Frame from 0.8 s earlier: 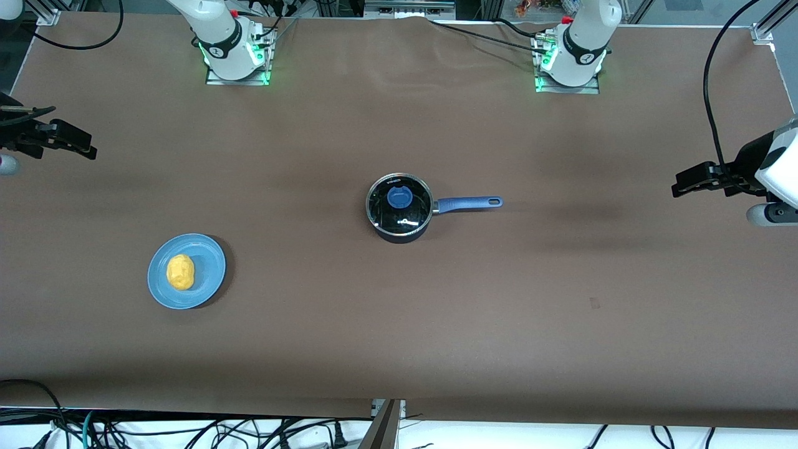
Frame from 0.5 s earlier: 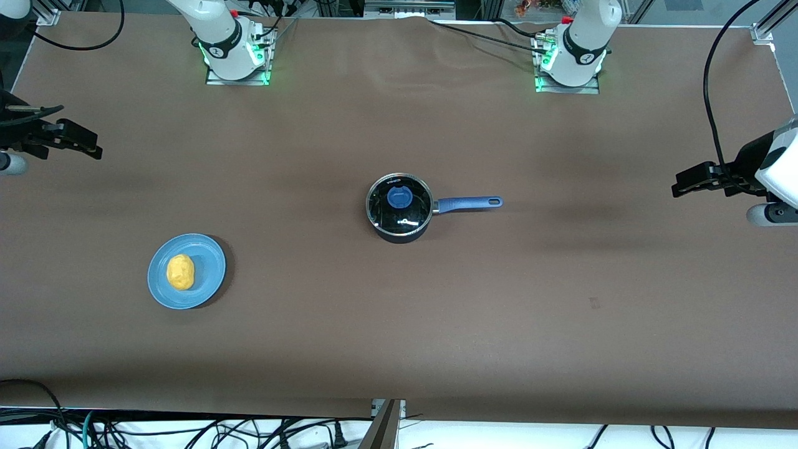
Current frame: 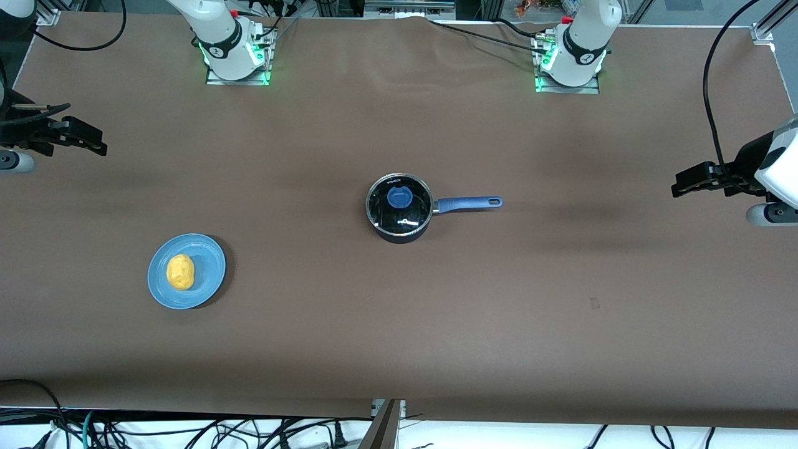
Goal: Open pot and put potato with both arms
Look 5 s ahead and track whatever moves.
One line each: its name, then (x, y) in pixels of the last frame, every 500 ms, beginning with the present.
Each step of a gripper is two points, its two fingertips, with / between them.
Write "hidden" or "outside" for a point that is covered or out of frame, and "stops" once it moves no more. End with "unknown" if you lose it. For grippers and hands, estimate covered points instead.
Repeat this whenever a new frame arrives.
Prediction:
glass lid with blue knob: (399, 203) (399, 203) (399, 203) (399, 203) (399, 203) (399, 203) (399, 203) (403, 204) (435, 215) (541, 238) (630, 255)
robot's left gripper: (675, 192)/(723, 190) (633, 189)/(680, 188) (487, 207)/(529, 200) (407, 213)/(443, 204) (384, 207)/(419, 198) (379, 200)/(413, 192) (384, 202)/(416, 195) (388, 202)/(411, 196) (411, 206)/(437, 202) (546, 245)/(575, 248) (631, 251)/(656, 260)
robot's right gripper: (53, 151)/(102, 151) (54, 150)/(103, 150) (54, 150)/(103, 150) (54, 150)/(103, 150) (53, 150)/(102, 150) (53, 150)/(102, 150) (53, 150)/(102, 150) (53, 150)/(102, 150) (55, 148)/(104, 148) (90, 176)/(134, 174) (128, 253)/(167, 251)

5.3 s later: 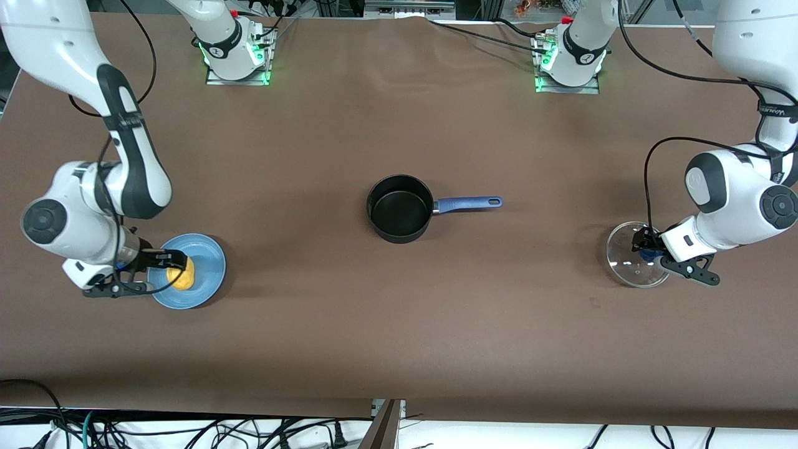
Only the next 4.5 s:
yellow potato: (181, 272) (181, 272) (186, 255) (271, 226) (378, 196) (403, 204) stops
robot's left gripper: (635, 249)/(658, 258) (627, 253)/(652, 262) (638, 245)/(672, 255) (669, 203)/(712, 206) (682, 184)/(731, 185) (674, 180)/(724, 179) stops
robot's right gripper: (147, 269)/(182, 268) (166, 277)/(190, 276) (170, 265)/(192, 264) (254, 222)/(276, 229) (366, 196)/(387, 203) (390, 204)/(409, 210) (387, 205)/(411, 211) (346, 200)/(383, 210) (201, 198)/(247, 202) (89, 180)/(135, 179)

